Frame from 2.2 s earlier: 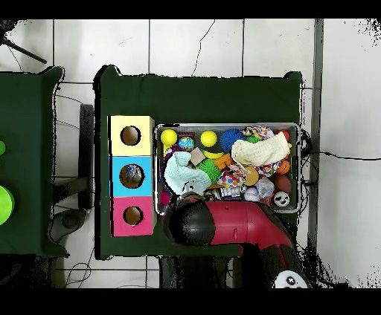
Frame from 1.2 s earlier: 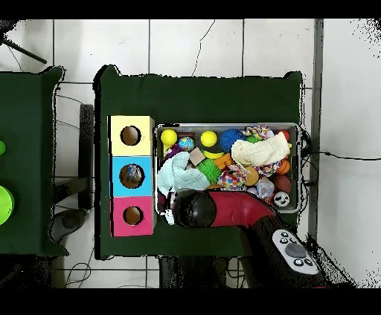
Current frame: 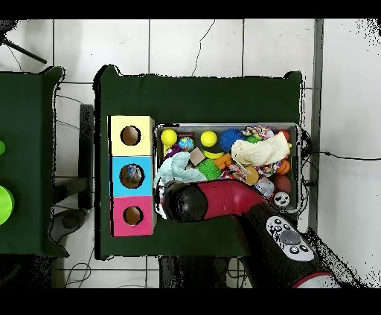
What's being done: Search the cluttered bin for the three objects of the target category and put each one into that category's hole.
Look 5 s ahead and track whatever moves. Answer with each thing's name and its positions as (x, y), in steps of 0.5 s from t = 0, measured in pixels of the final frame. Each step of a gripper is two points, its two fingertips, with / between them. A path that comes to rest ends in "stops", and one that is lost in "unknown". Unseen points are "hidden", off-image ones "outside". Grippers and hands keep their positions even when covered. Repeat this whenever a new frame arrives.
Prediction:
light blue cloth: (178, 177) (178, 177) (180, 179) (181, 180) (184, 182) (185, 185) (184, 186) (180, 187) (175, 188) (172, 189) (167, 194)
gripper: (171, 188)/(171, 188) (173, 188)/(173, 188) (186, 190)/(186, 190) (193, 186)/(193, 186) (193, 200)/(193, 200) (194, 212)/(194, 212) (194, 206)/(194, 206) (185, 205)/(186, 205) (174, 210)/(174, 210) stops

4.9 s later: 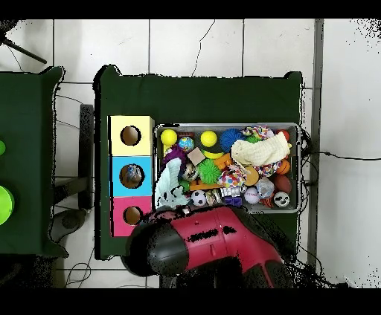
light blue cloth: (169, 191) (160, 203) (158, 203) (154, 202) (141, 201) (131, 205) (128, 204) (134, 200) (148, 189) (154, 171) (157, 147)
gripper: (172, 210)/(172, 210) (166, 219)/(166, 219) (164, 220)/(164, 220) (161, 217)/(162, 217) (148, 205)/(148, 205) (118, 190)/(118, 190) (111, 184)/(111, 184) (118, 175)/(118, 175) (157, 152)/(157, 152) (167, 134)/(167, 134) (160, 113)/(160, 113)

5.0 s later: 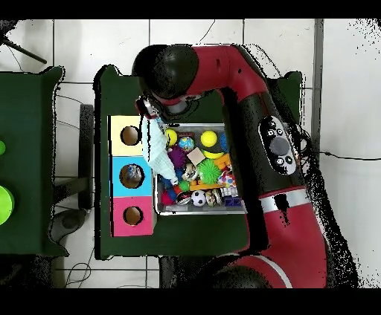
light blue cloth: (157, 147) (168, 136) (186, 132) (225, 148) (254, 170) (245, 181) (215, 202) (218, 203) (213, 203) (209, 202) (205, 199)
shiny blue and silver object: (154, 114) (182, 114) (217, 118) (243, 128) hidden hidden hidden hidden hidden hidden hidden
gripper: (160, 113)/(160, 113) (183, 105)/(183, 105) (217, 107)/(217, 107) (262, 134)/(262, 134) (285, 165)/(285, 164) (256, 176)/(256, 176) (239, 198)/(239, 198) (235, 200)/(235, 200) (228, 201)/(228, 201) (219, 201)/(219, 201) (212, 199)/(212, 199)

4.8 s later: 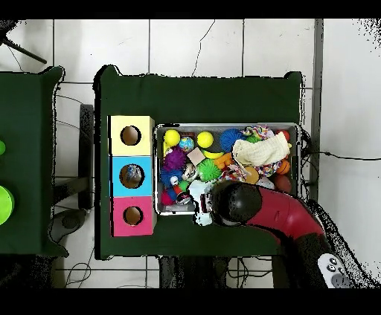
light blue cloth: (205, 201) (203, 196) (202, 191) (202, 187) (198, 181) (195, 174) (195, 169) (197, 166) stops
shiny blue and silver object: hidden hidden hidden hidden hidden hidden hidden (215, 141) (221, 141) (226, 139) (226, 138)
gripper: (215, 201)/(215, 201) (208, 194)/(208, 194) (202, 177)/(202, 177) (197, 161)/(197, 161) (194, 144)/(194, 144) (194, 134)/(194, 134) (201, 129)/(201, 129) (212, 132)/(212, 132) (226, 140)/(226, 140) (230, 151)/(241, 149) (228, 154)/(240, 151)

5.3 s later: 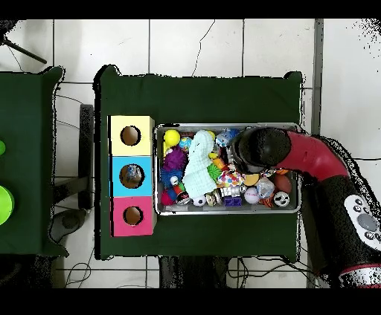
gripper: (226, 155)/(237, 152) (219, 153)/(230, 150) (208, 146)/(219, 142) (208, 132)/(219, 128) (219, 133)/(230, 129) (234, 143)/(246, 140) (237, 151)/(249, 151) (235, 155)/(247, 156) (230, 155)/(242, 156) (225, 153)/(237, 154) (220, 152)/(232, 153)

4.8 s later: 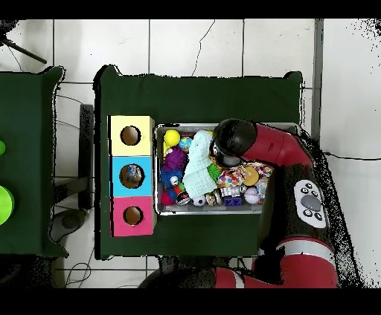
gripper: (221, 153)/(233, 153) (219, 154)/(231, 155) (220, 154)/(231, 155) (221, 152)/(232, 153) (221, 152)/(232, 153) (220, 151)/(231, 153) (223, 152)/(229, 152) (225, 152)/(227, 153) (228, 151)/(228, 151) (231, 145)/(231, 145) (231, 140)/(231, 140)

